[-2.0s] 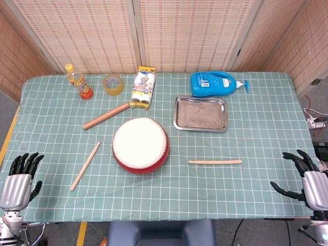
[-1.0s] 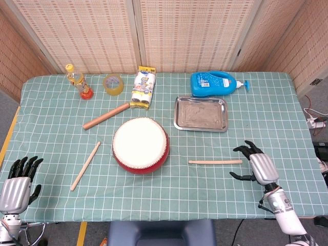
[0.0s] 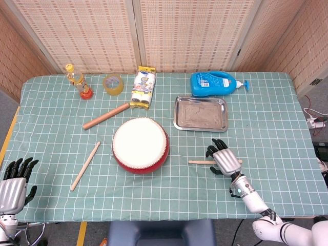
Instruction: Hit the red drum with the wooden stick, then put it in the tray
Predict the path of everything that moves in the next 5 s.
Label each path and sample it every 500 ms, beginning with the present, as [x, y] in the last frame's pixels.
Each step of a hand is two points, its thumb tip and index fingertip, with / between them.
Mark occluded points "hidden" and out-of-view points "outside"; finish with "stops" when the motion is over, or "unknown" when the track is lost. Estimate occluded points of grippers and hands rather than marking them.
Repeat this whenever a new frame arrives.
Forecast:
wooden drumstick: [215, 162] [215, 162] [217, 162] [215, 156] [215, 145] [217, 142] [228, 145] [224, 148] stops
left robot hand: [35, 187]/[38, 161] [34, 187]/[37, 161] [33, 188]/[37, 163] [34, 189]/[37, 163] [35, 189]/[39, 163] [37, 189]/[41, 163] [37, 189]/[42, 163] [36, 190]/[41, 164] [36, 191]/[41, 165] stops
right robot hand: [211, 168]/[207, 156] [210, 167]/[208, 159] [210, 164]/[210, 159] [210, 157]/[210, 151] [215, 147]/[213, 140] [218, 145]/[212, 140] [219, 146]/[211, 142] [211, 152]/[204, 147] [208, 158]/[202, 158] [207, 158]/[204, 159] [204, 162]/[205, 160]

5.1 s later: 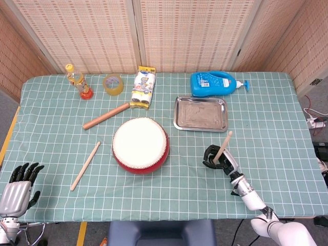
wooden drumstick: [222, 148] [222, 148] [224, 146] [217, 140] [199, 133] [178, 125] [170, 125] [171, 118] [171, 124] [168, 119] [169, 120]
right robot hand: [203, 162]/[206, 160] [203, 163]/[211, 162] [209, 157]/[216, 159] [206, 149]/[212, 150] [193, 139]/[199, 139] [179, 130]/[183, 128] [172, 129]/[175, 127] [174, 123]/[178, 120] [172, 128]/[175, 126] [172, 123]/[175, 121] [172, 124]/[175, 122]

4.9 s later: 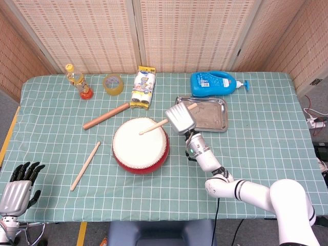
wooden drumstick: [168, 119] [171, 125] [170, 120] [171, 123] [171, 120] [172, 125] [187, 113] [206, 117] [203, 119] [203, 116] [198, 121]
right robot hand: [172, 123]/[175, 121] [172, 128]/[175, 126] [172, 124]/[176, 121] [173, 126]/[176, 124] [174, 124]/[177, 121] [174, 129]/[177, 127] [188, 118]/[193, 117] [206, 121]/[211, 119] [202, 122]/[206, 117] [200, 119]/[202, 108] [202, 123]/[205, 96]

